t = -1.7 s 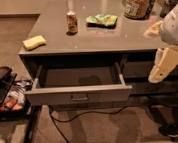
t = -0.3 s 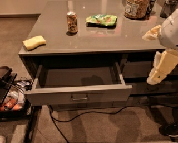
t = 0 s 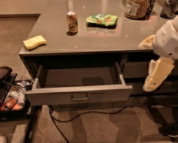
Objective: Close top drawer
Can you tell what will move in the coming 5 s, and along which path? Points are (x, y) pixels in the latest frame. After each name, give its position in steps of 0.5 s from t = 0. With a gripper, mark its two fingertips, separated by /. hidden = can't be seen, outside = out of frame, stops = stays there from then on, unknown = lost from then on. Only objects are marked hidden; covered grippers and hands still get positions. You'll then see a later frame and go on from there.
robot gripper with yellow fingers: (139, 46)/(145, 89) (127, 59)/(135, 100) (124, 62)/(132, 104) (124, 61)/(133, 103) (124, 59)/(133, 102) (118, 60)/(127, 102) (105, 63)/(112, 103) (97, 65)/(102, 104) (98, 66)/(100, 104) (99, 67)/(98, 104) (99, 67)/(97, 104)

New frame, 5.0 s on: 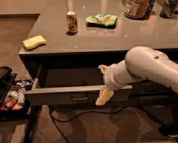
robot gripper with yellow fingers: (99, 67)/(97, 104) (95, 69)/(94, 105) (92, 69)/(90, 103) (90, 69)/(88, 101) (90, 68)/(87, 99) (90, 67)/(87, 97) (89, 69)/(86, 98) (89, 70)/(86, 99) (87, 66)/(85, 95) (86, 61)/(83, 90) (86, 62)/(83, 89)

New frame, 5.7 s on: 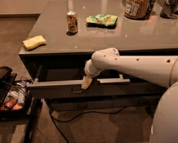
robot gripper with yellow fingers: (86, 62)/(82, 88) (85, 62)/(82, 88) (85, 61)/(82, 88) (86, 61)/(82, 88) (85, 60)/(82, 86) (85, 59)/(81, 84) (85, 59)/(79, 85) (85, 59)/(79, 86) (86, 63)/(79, 92) (86, 69)/(79, 100) (86, 71)/(78, 103)

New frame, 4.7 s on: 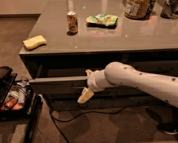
robot gripper with yellow fingers: (86, 71)/(79, 102) (87, 73)/(79, 104) (90, 76)/(80, 106) (89, 78)/(80, 108) (87, 82)/(79, 105) (84, 89)/(81, 97) (82, 92)/(82, 94) (82, 91)/(81, 92) (80, 86)/(80, 87) (80, 85)/(80, 86) (80, 81)/(80, 82)

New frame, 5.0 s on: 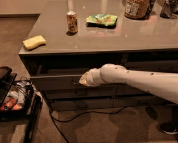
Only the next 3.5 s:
gray drawer with metal handle: (78, 77) (78, 76) (78, 75) (78, 74) (78, 73) stops
robot gripper with yellow fingers: (80, 81)/(80, 82) (80, 80)/(80, 82) (80, 78)/(80, 79) (81, 77)/(81, 78) (82, 76)/(82, 77) (82, 75)/(82, 76) stops

